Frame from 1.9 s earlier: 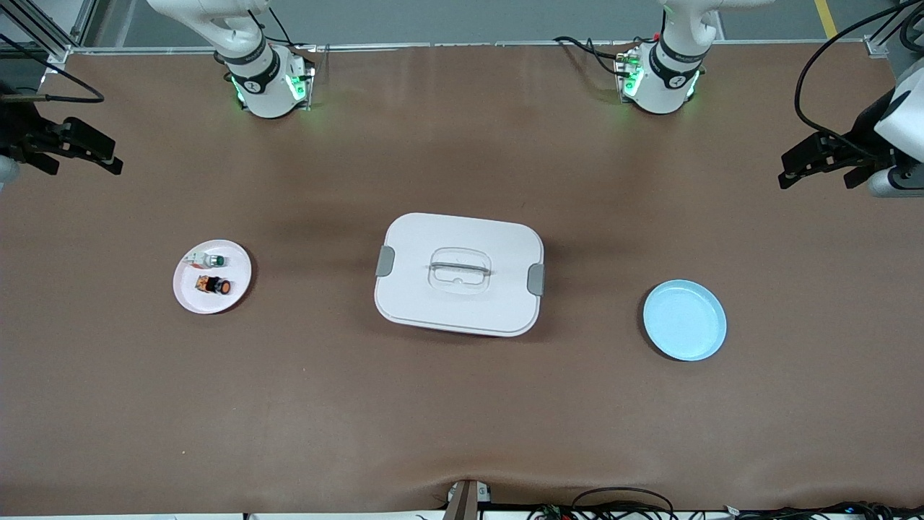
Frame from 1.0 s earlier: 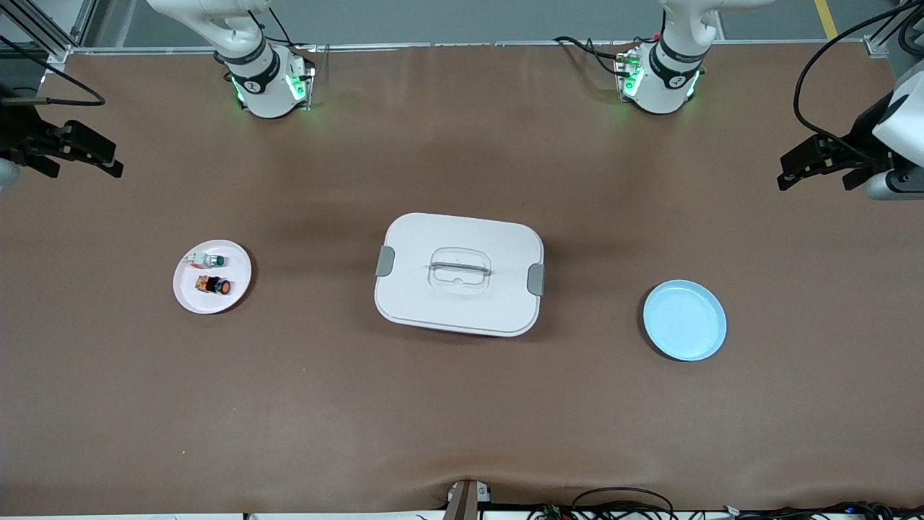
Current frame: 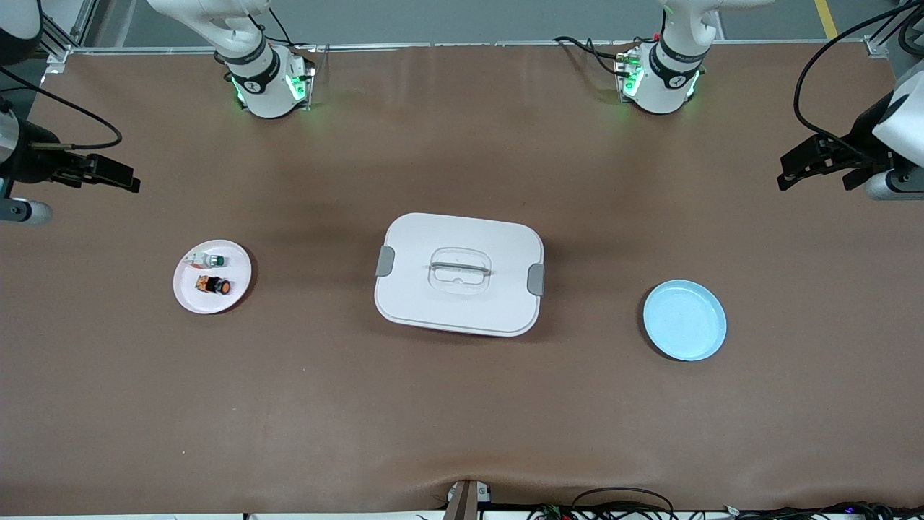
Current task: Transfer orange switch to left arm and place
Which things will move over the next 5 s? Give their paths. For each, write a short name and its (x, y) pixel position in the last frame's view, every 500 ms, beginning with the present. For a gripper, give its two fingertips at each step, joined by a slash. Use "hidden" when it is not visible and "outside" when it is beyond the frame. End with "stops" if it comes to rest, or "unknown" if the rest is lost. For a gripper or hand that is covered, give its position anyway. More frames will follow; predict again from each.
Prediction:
robot's right gripper: (83, 182)/(136, 186) (90, 188)/(142, 193) (110, 219)/(159, 224) (126, 246)/(171, 252) (147, 262)/(185, 270) (166, 280)/(201, 289) (176, 288)/(210, 296) (186, 282)/(219, 289) (192, 280)/(225, 288) (195, 281)/(228, 288) (202, 282)/(226, 287)

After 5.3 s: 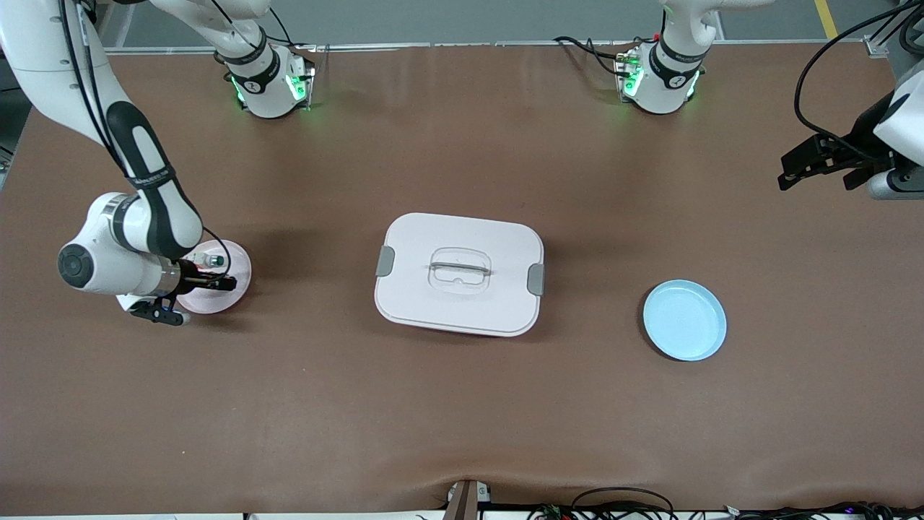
orange and black switch: (219, 282) (253, 273) (287, 264) (321, 258) (359, 257) (397, 258) (421, 264) (441, 269) (456, 267) (474, 255) (487, 248)
robot's left gripper: (782, 185)/(842, 185) (782, 185)/(843, 185) (778, 178)/(836, 182) (743, 160)/(792, 175) (697, 165)/(734, 187) (619, 187)/(653, 212) (559, 219)/(595, 239) (532, 256)/(569, 272) (510, 266)/(546, 280) (490, 270)/(526, 282) (481, 268)/(517, 281)
robot's right gripper: (208, 278)/(231, 283) (225, 260)/(246, 268) (270, 249)/(291, 265) (313, 247)/(332, 268) (353, 243)/(371, 269) (397, 246)/(411, 275) (421, 254)/(431, 287) (438, 252)/(444, 287) (459, 250)/(460, 286) (479, 238)/(479, 275) (492, 231)/(492, 268)

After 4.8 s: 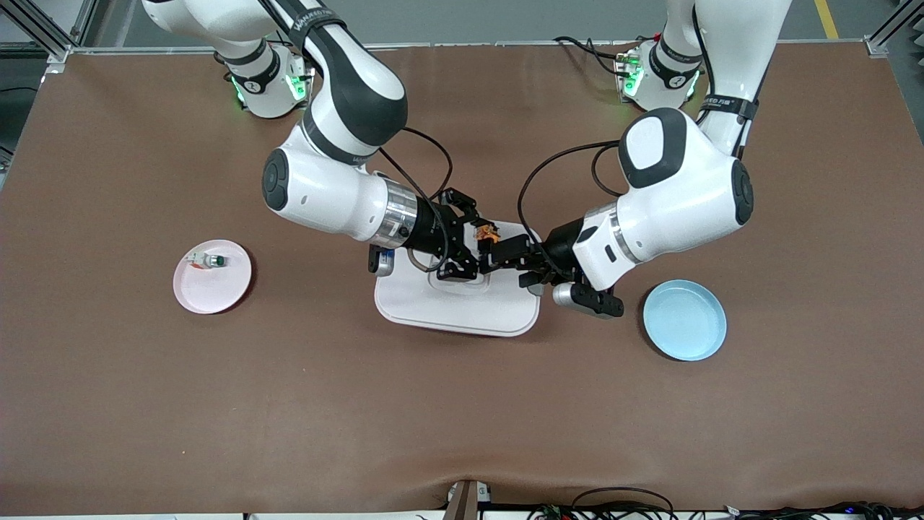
orange and black switch: (487, 244) (487, 253) (487, 269) (487, 280) (490, 284) (493, 287) (517, 257) (593, 202) (675, 171) (735, 171) (772, 177)
robot's left gripper: (481, 268)/(518, 281) (481, 268)/(517, 281) (479, 266)/(515, 280) (479, 270)/(498, 277) (480, 271)/(494, 277) (486, 275)/(499, 281) (506, 244)/(519, 252) (581, 189)/(595, 199) (674, 151)/(691, 158) (731, 162)/(751, 163) (761, 169)/(782, 166)
robot's right gripper: (491, 229)/(492, 266) (494, 235)/(494, 272) (493, 255)/(491, 294) (495, 260)/(492, 299) (496, 261)/(492, 300) (493, 254)/(487, 307) (428, 270)/(437, 319) (324, 273)/(357, 301) (202, 262)/(244, 271) (133, 256)/(182, 252) (121, 249)/(171, 246)

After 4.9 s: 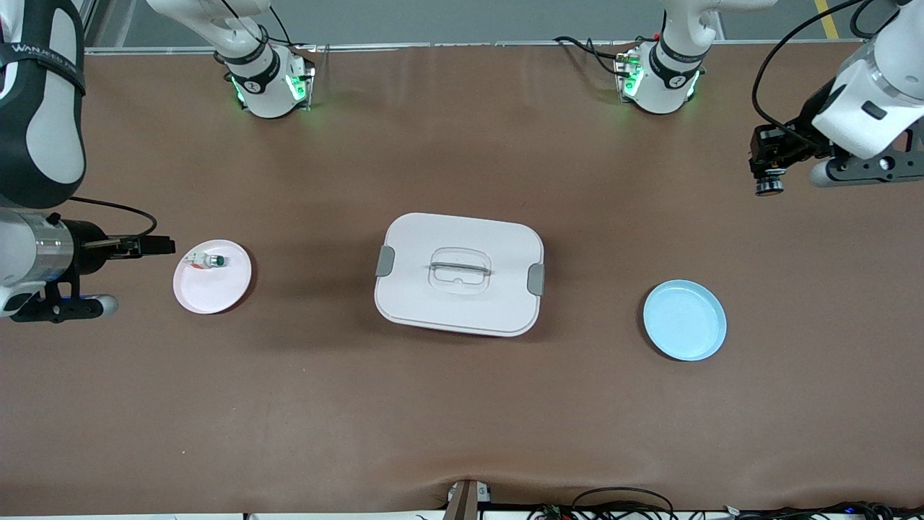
orange and black switch: (767, 176) (787, 178) (789, 187) (792, 196) (789, 208) (767, 230) (746, 250) (728, 272) (710, 296) (700, 309) (694, 313)
robot's left gripper: (753, 167)/(774, 166) (773, 177)/(790, 166) (793, 194)/(801, 177) (794, 209)/(798, 190) (790, 217)/(793, 199) (770, 242)/(771, 224) (744, 257)/(745, 241) (726, 284)/(725, 268) (710, 304)/(709, 290) (697, 316)/(696, 302) (692, 322)/(691, 308)
robot's right gripper: (121, 249)/(171, 246) (111, 247)/(161, 245) (94, 243)/(148, 242) (74, 226)/(131, 233) (76, 227)/(135, 228) (81, 221)/(137, 219) (76, 213)/(133, 211) (82, 209)/(136, 211) (90, 203)/(144, 205) (91, 202)/(145, 204) (86, 193)/(140, 196)

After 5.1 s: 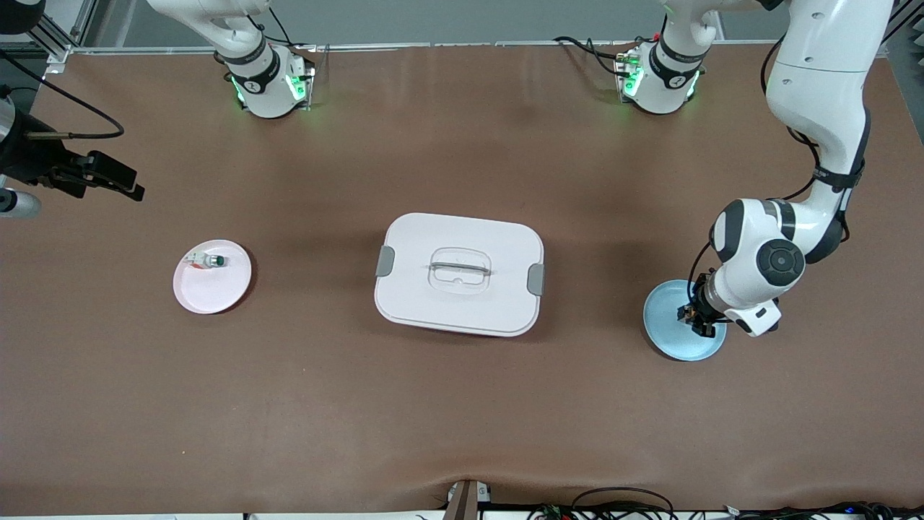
robot's left gripper: (691, 322)/(691, 308) (691, 324)/(691, 309) (694, 338)/(694, 301) (701, 343)/(700, 305) (705, 336)/(715, 299) (704, 325)/(738, 305) (702, 318)/(744, 314) (713, 317)/(757, 313) (752, 284)/(801, 279) (767, 253)/(819, 247) (766, 230)/(820, 226)

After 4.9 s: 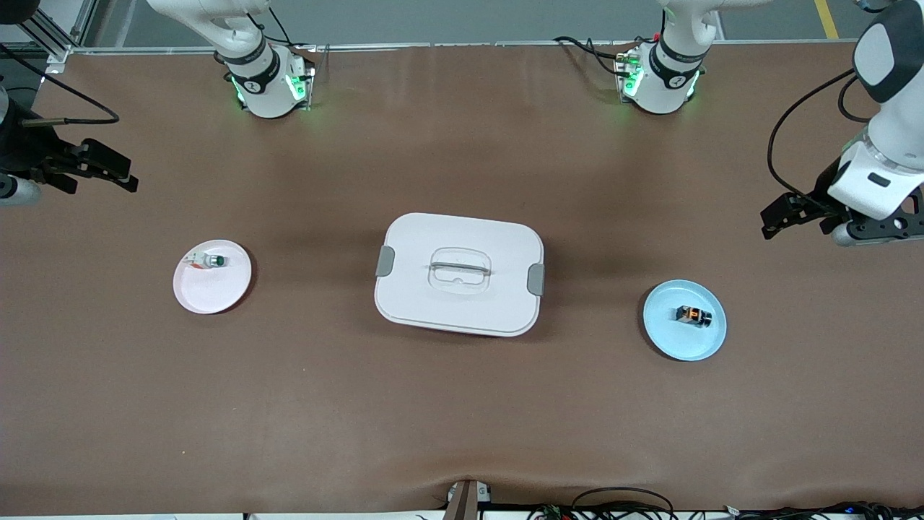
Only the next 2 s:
robot's left gripper: (767, 236)/(821, 231) (779, 204)/(836, 199) (796, 179)/(856, 174) (802, 185)/(865, 180) (801, 183)/(864, 179)

